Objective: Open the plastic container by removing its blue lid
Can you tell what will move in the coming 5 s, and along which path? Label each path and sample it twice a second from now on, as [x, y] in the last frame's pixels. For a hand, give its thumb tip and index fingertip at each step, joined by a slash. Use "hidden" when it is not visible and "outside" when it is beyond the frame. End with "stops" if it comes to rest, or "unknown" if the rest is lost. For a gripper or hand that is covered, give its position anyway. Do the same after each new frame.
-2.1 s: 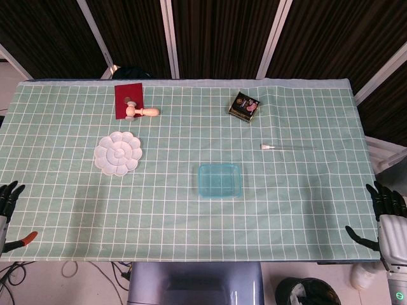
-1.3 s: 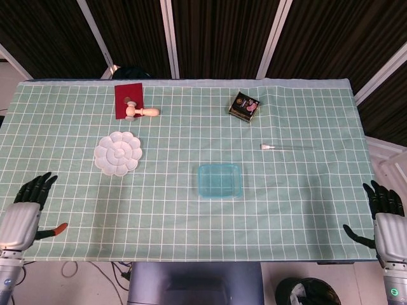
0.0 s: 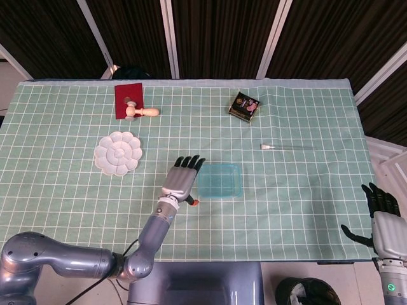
blue plastic lid: [219, 180] [219, 180] [220, 178] [210, 180] [202, 193] [204, 203] [208, 207] [210, 210] [211, 213] stops
clear plastic container: [219, 181] [219, 181] [220, 179] [210, 181] [202, 193] [204, 204] [208, 207] [210, 210] [211, 213] stops
left robot hand: [198, 202]/[205, 159] [211, 201]/[218, 160] [216, 198]/[223, 158] [201, 198]/[216, 162] [186, 207]/[212, 175] [186, 216]/[214, 187] [191, 220]/[218, 190] [194, 222]/[221, 192] [195, 226]/[222, 195] stops
right robot hand: [342, 226]/[362, 185] [342, 226]/[362, 185] [341, 227]/[361, 187] [335, 227]/[353, 186] [313, 226]/[327, 184] [260, 238]/[265, 196] [231, 248]/[234, 206] [220, 244]/[225, 202] [218, 237]/[226, 196] stops

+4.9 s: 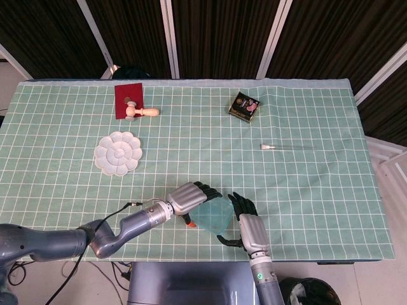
blue plastic lid: [211, 213] [211, 212] [211, 212] [212, 210] [212, 210] [214, 210] [214, 209] [214, 207] [214, 208] [217, 207] [219, 203]
left robot hand: [195, 226]/[223, 196] [195, 226]/[223, 195] [195, 224]/[223, 194] [196, 225]/[224, 192] [196, 225]/[225, 192] [198, 228]/[226, 194] [198, 227]/[227, 193] [198, 224]/[226, 189] [198, 227]/[226, 193] [197, 224]/[226, 190] [197, 219]/[226, 184]
right robot hand: [218, 236]/[228, 194] [216, 234]/[228, 193] [212, 233]/[224, 190] [215, 233]/[225, 190] [212, 231]/[222, 187] [214, 224]/[223, 183] [216, 223]/[225, 191] [217, 223]/[223, 214] [214, 223]/[222, 216] [219, 220]/[226, 220] [220, 216]/[228, 218]

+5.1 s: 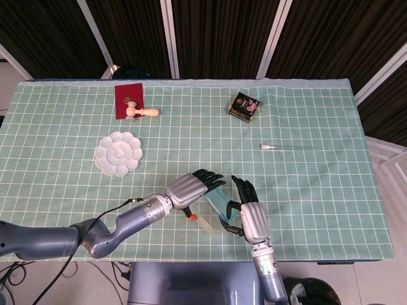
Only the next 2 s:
blue plastic lid: [220, 202] [227, 188] [241, 181] [271, 173] [297, 168]
clear plastic container: [207, 212] [195, 216] stops
left robot hand: [196, 218]/[226, 182] [184, 213]/[210, 175] [172, 208]/[195, 168] [147, 203]/[165, 159] [127, 203]/[140, 156]
right robot hand: [220, 215]/[228, 218] [230, 198]/[237, 203] [244, 187]/[250, 192] [273, 176]/[279, 180] [298, 169]/[304, 173]

